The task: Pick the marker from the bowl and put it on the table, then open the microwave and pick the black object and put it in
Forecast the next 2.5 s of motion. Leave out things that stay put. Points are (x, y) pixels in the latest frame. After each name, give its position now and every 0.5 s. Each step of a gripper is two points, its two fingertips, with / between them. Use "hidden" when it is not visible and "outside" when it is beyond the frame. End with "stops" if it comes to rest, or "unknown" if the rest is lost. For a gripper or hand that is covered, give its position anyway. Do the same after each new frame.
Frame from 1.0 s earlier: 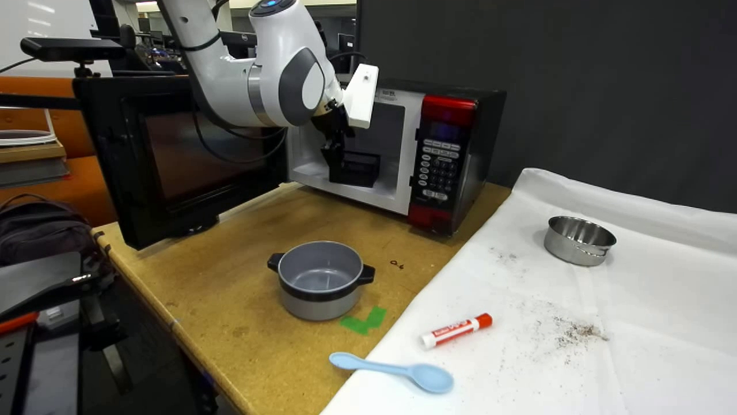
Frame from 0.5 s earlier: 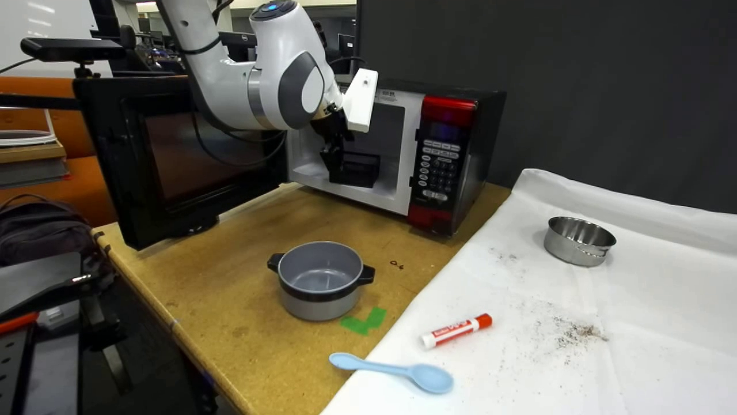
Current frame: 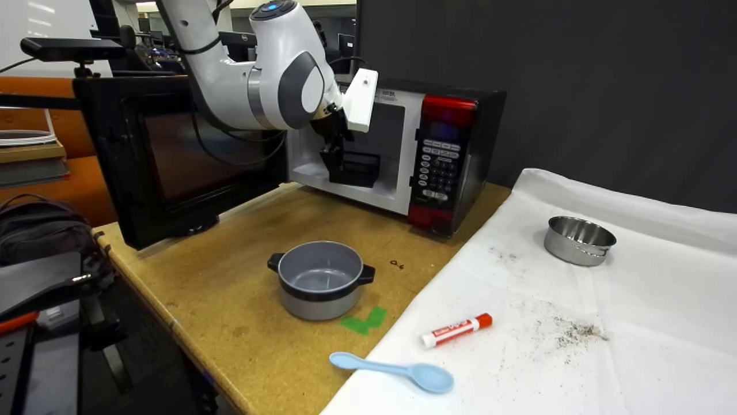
robot gripper: (337, 176)/(350, 159) (340, 179)/(354, 159) (372, 216)/(390, 179) (348, 177)/(371, 152) (328, 130)/(350, 109) (319, 103)/(340, 82)

